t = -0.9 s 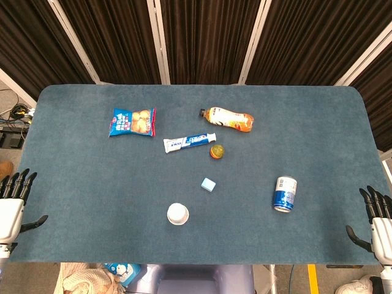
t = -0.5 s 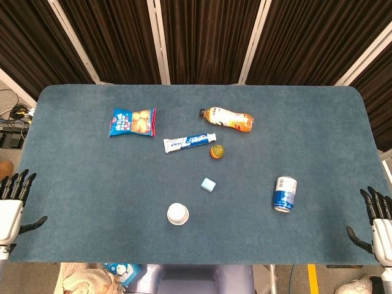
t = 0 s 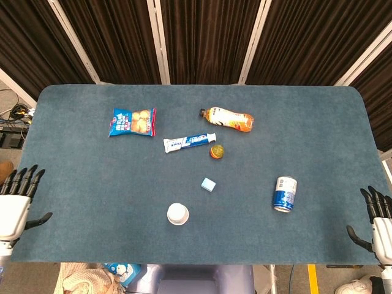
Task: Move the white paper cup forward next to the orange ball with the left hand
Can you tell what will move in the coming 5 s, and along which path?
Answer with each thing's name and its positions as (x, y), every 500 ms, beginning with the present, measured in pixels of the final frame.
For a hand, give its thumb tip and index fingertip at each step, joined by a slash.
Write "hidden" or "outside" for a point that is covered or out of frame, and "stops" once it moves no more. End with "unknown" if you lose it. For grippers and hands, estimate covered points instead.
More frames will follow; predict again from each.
white paper cup: (178, 214) (178, 214) (178, 214) (178, 214) (178, 214) (178, 214) (178, 214) (178, 214) (179, 211) (185, 194) (199, 181)
left robot hand: (51, 213)/(44, 170) (102, 205)/(118, 165) (145, 208)/(170, 176) (167, 216)/(194, 188) (175, 216)/(197, 195) (177, 216)/(199, 191) (174, 220)/(197, 195) (174, 221)/(194, 198) (175, 217)/(192, 195) (180, 201)/(196, 178) (196, 189)/(211, 166)

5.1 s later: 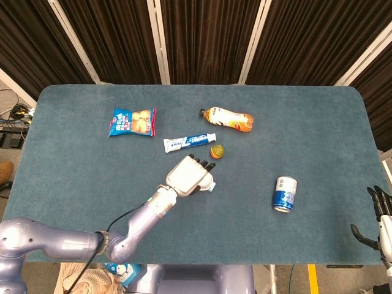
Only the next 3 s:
white paper cup: (203, 179) (210, 184) stops
left robot hand: (200, 187)/(215, 164) (208, 193)/(224, 170) (202, 193)/(221, 164) (160, 174)/(175, 135) (86, 182)/(86, 135) (49, 205)/(38, 161) (43, 211)/(29, 168)

